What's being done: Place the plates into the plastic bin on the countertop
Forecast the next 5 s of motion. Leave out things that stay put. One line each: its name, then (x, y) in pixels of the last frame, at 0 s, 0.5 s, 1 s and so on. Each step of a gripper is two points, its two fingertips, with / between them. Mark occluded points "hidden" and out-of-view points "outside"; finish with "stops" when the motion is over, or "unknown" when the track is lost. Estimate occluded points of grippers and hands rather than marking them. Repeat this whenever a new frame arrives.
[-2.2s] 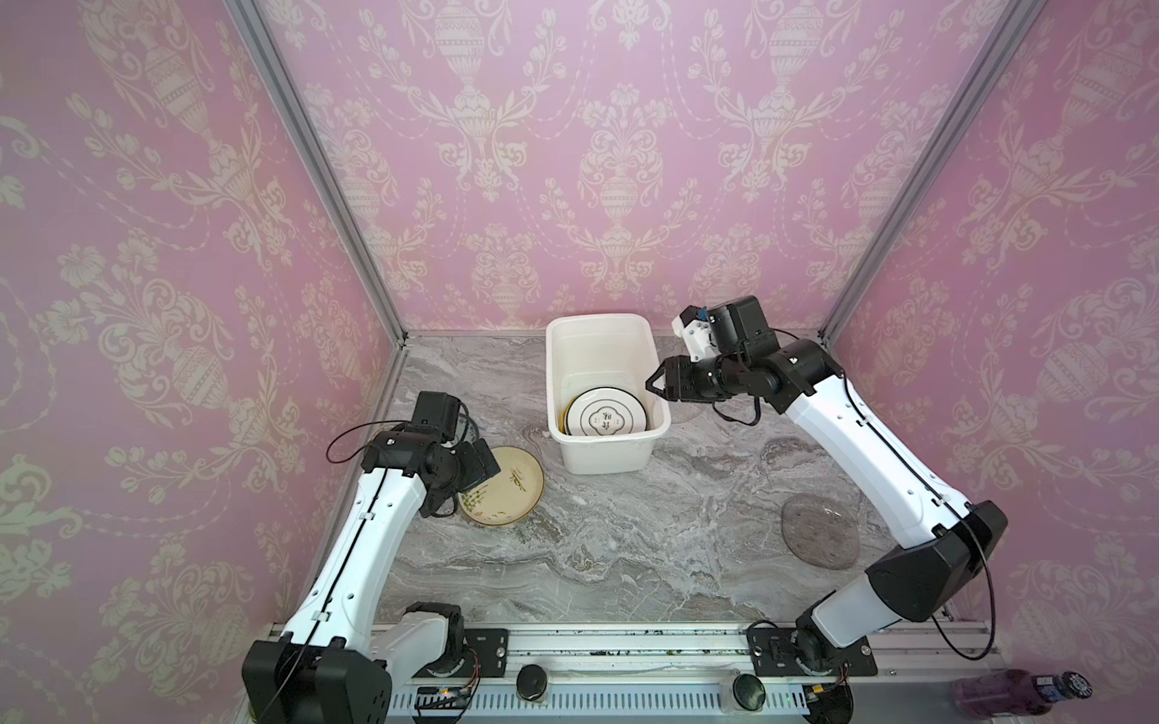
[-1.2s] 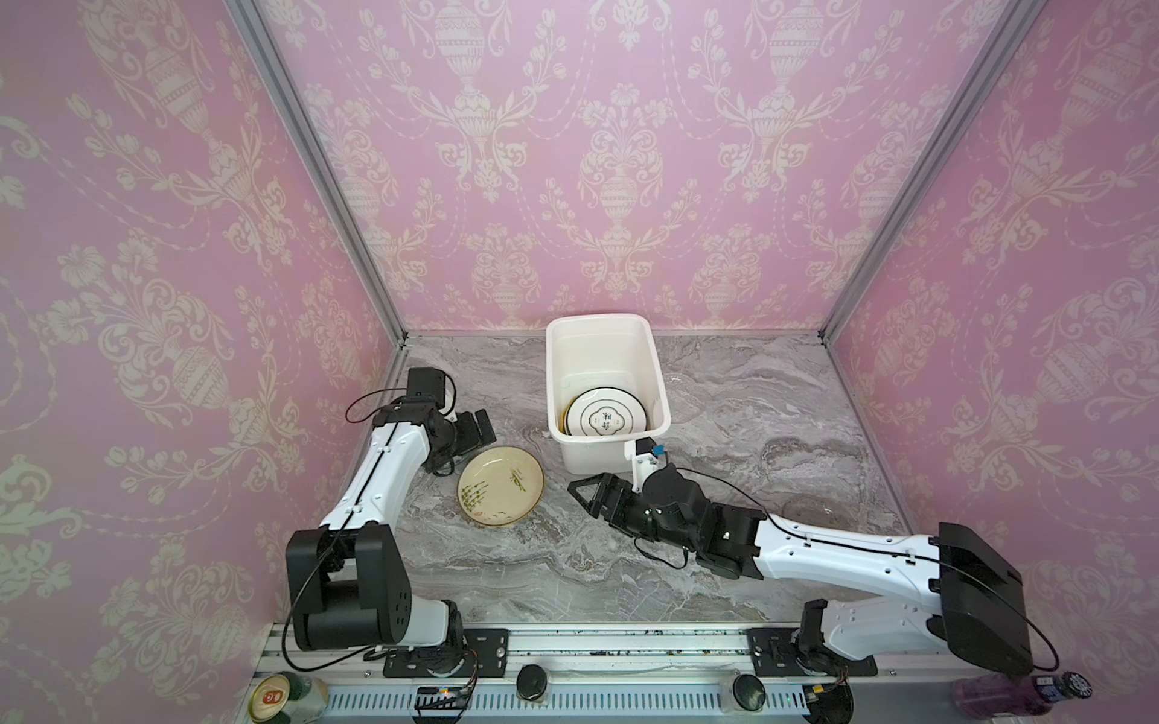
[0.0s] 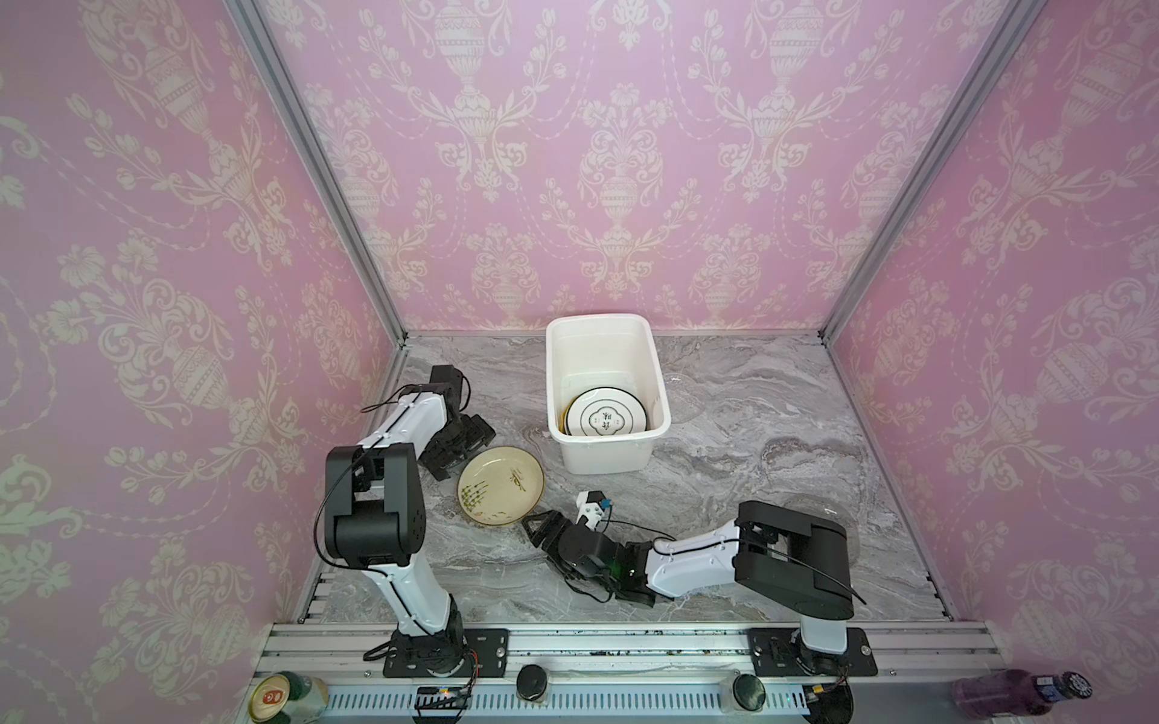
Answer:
cream plate with plant motif: (500, 485) (501, 486) (505, 490) (507, 495) (506, 498) (505, 497) (506, 497) (510, 502) (514, 508) (523, 511) (532, 518)
robot's left gripper: (450, 475)/(485, 445) (457, 477)/(490, 447) (461, 480)/(495, 451) (465, 482)/(501, 455) (464, 488)/(499, 459) (463, 488)/(499, 460) (464, 493)/(500, 465) (463, 495)/(500, 467) (463, 497)/(500, 469) (461, 494)/(499, 465) (448, 471)/(488, 437)
robot's right gripper: (524, 519)/(543, 541) (527, 509)/(543, 533) (519, 498)/(531, 522) (515, 495)/(524, 517) (514, 501)/(523, 518) (513, 503)/(523, 517) (513, 492)/(521, 504) (522, 498)/(529, 510) (526, 505)/(531, 513) (541, 513)/(545, 517) (552, 518)/(557, 520)

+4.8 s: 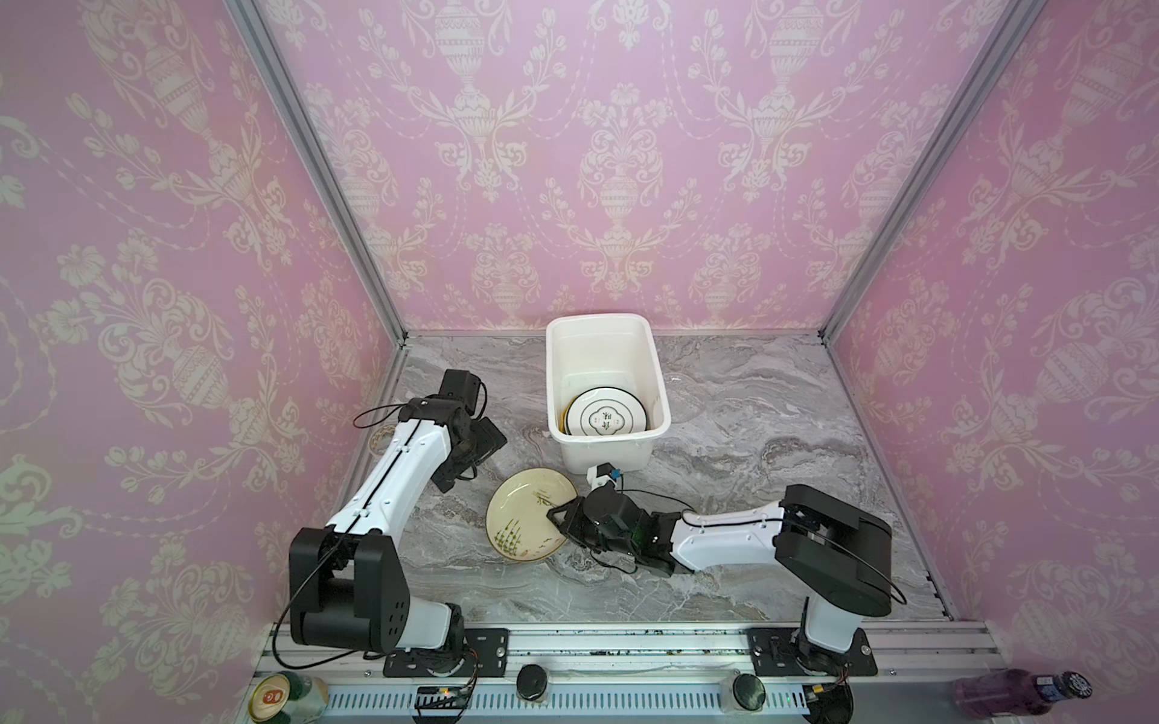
cream plate with plant motif: (532, 514) (532, 523) (596, 421) (618, 380) (611, 374) (605, 386) (599, 399) (596, 406) stops
robot's left gripper: (454, 480)/(493, 448) (453, 448)/(493, 415) (504, 389)/(551, 377) (519, 365)/(569, 373) (537, 372)/(583, 374) (536, 379)/(581, 379) stops
robot's right gripper: (549, 514)/(554, 517) (549, 511)/(556, 512) (619, 406)/(625, 408) (637, 374)/(643, 376) (625, 368)/(631, 370) (614, 393)/(620, 393) (609, 398)/(616, 398) (602, 404)/(611, 404) (602, 411)/(618, 410) (607, 415)/(625, 412) (610, 416)/(630, 411)

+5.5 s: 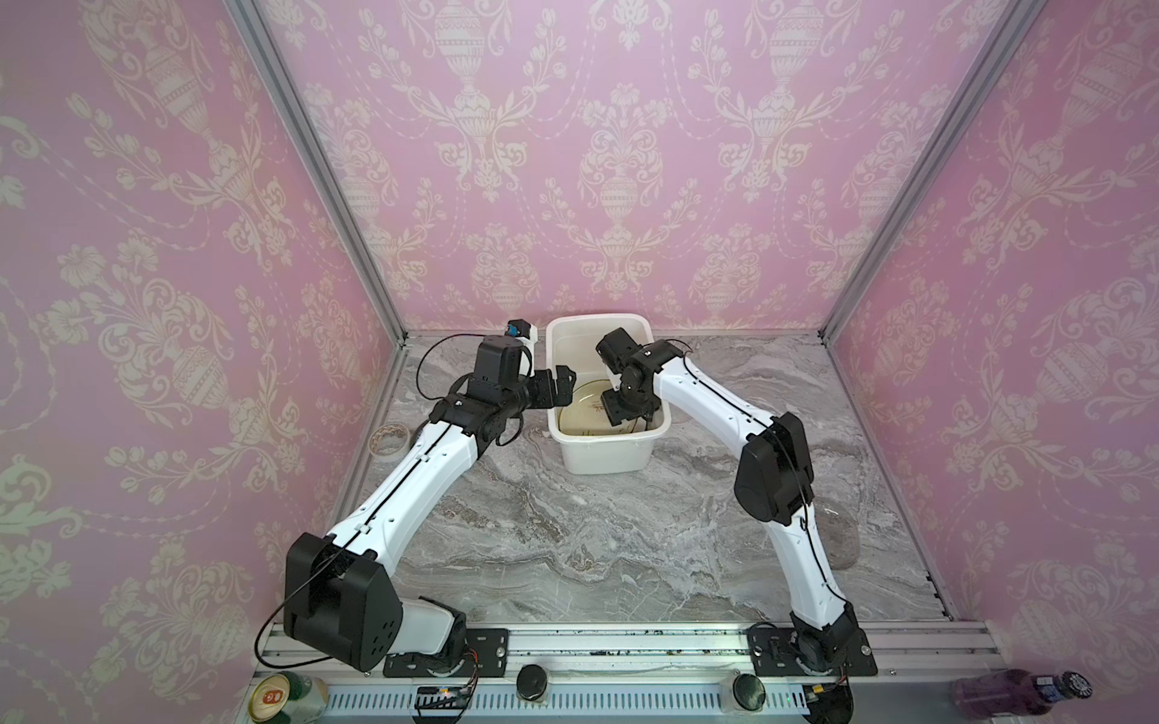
robot's left gripper: (531, 379)/(574, 376) (529, 379)/(572, 375) (527, 378)/(570, 374) (526, 379)/(569, 374) (502, 372)/(549, 365) (461, 430)/(509, 410) (445, 489)/(481, 449) (441, 504)/(460, 457) (430, 497)/(448, 455) (436, 493)/(448, 464) (444, 479)/(450, 465)
robot's right gripper: (613, 417)/(636, 409) (611, 416)/(637, 404) (610, 414)/(638, 399) (609, 408)/(637, 392) (618, 365)/(650, 354) (642, 411)/(667, 409) (615, 454)/(632, 455) (563, 522)/(584, 495) (569, 552)/(581, 514) (544, 562)/(555, 526) (529, 564)/(540, 529)

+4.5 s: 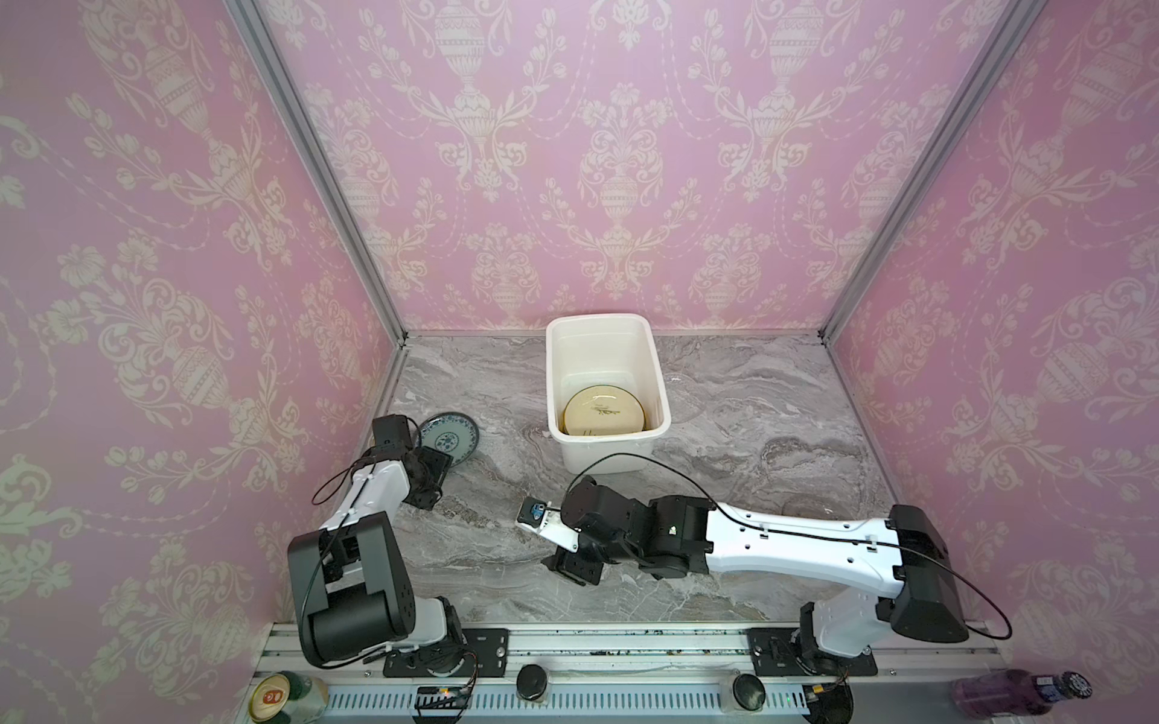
blue patterned plate: (447, 436) (447, 435) (451, 435) (465, 444) (470, 460) (477, 463) (476, 467) (474, 472) (474, 478) stops
robot's left gripper: (436, 493)/(448, 464) (444, 479)/(450, 465) (446, 469)/(447, 464) (449, 474)/(450, 471) (452, 490)/(453, 487) (457, 492)/(459, 489) (456, 494)/(457, 491) (455, 500)/(456, 496) (455, 506)/(457, 502) stops
robot's right gripper: (544, 562)/(555, 526) (529, 564)/(540, 529) (524, 560)/(536, 525) (525, 557)/(539, 522) (479, 518)/(506, 497) (498, 507)/(522, 519) (482, 508)/(496, 528) (481, 498)/(489, 520) (481, 488)/(487, 508) (479, 486)/(482, 500) (476, 489)/(477, 493)

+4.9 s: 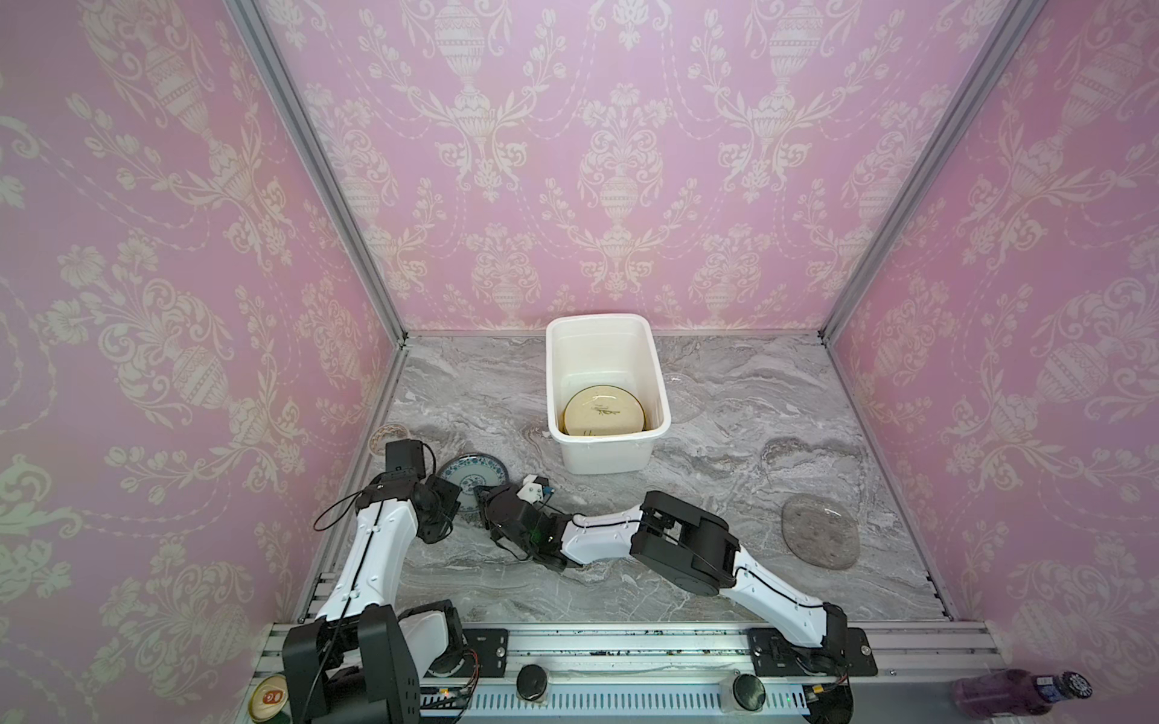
blue patterned plate: (473, 481) (476, 483) (494, 505) (529, 519) (579, 465) (597, 436) (614, 406) (618, 400) (614, 407) (619, 409) (604, 411)
robot's left gripper: (453, 512)/(455, 509) (450, 521)/(458, 504) (409, 505)/(436, 462) (401, 487)/(431, 442) (437, 414)/(478, 383) (493, 380)/(544, 380) (516, 390)/(564, 409) stops
robot's right gripper: (477, 487)/(478, 494) (480, 491)/(481, 494) (502, 511)/(503, 515) (541, 523)/(544, 525) (593, 464)/(597, 465) (645, 405)/(648, 406) (634, 384)/(638, 385) (626, 400)/(630, 400) (623, 409)/(628, 410) stops

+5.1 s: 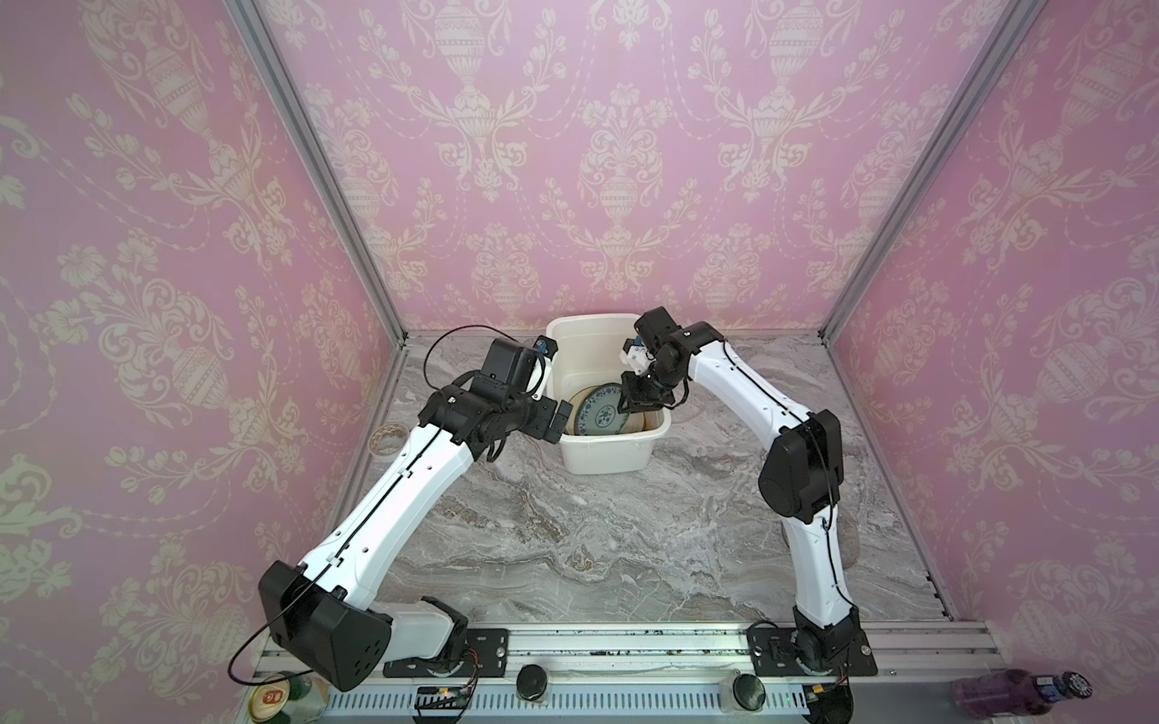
robot's left gripper: (519, 394)/(565, 415) (518, 391)/(565, 412) (519, 389)/(566, 409) (519, 388)/(565, 408) (517, 387)/(564, 408) (516, 387)/(563, 407) (513, 383)/(561, 403) (506, 378)/(558, 391) (635, 436)/(685, 452) (706, 490)/(754, 488) (747, 508)/(793, 504)
robot's right gripper: (620, 410)/(629, 410) (618, 408)/(630, 408) (620, 408)/(633, 406) (620, 406)/(635, 403) (621, 403)/(636, 400) (622, 401)/(636, 398) (619, 400)/(634, 396) (661, 367)/(680, 364) (753, 402)/(786, 406) (819, 419)/(871, 445) (853, 398)/(898, 429)

